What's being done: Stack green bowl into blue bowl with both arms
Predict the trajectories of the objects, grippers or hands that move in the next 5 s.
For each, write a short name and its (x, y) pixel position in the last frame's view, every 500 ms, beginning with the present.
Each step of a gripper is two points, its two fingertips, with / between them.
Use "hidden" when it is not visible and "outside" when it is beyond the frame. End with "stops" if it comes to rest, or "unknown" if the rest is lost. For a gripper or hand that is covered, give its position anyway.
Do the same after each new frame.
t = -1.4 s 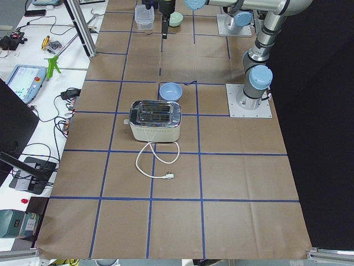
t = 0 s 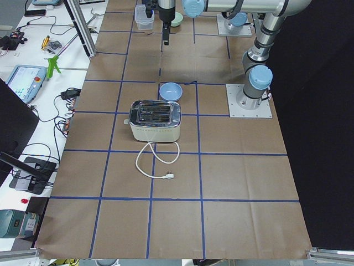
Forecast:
blue bowl: (171, 92) (171, 92) (171, 92) (171, 92) (169, 90) (165, 81) (159, 62) (154, 48) (155, 49) stops
right gripper: (166, 45)/(166, 43) (169, 70)/(169, 67) (171, 83)/(171, 80) (171, 88)/(171, 85) (169, 85)/(169, 83) (165, 75)/(165, 73) (160, 56)/(160, 55) (156, 42)/(156, 41) (158, 40)/(158, 39) (161, 39)/(161, 37) (163, 38)/(163, 36)

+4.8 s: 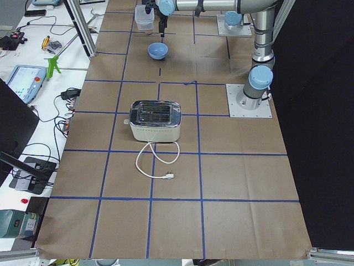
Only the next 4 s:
green bowl: hidden hidden (158, 30) (158, 34) (158, 43) (158, 48) stops
left gripper: outside outside (162, 24)/(163, 23) (161, 29)/(162, 27) (160, 37)/(161, 35) (158, 40)/(159, 38) (155, 38)/(157, 35) outside outside

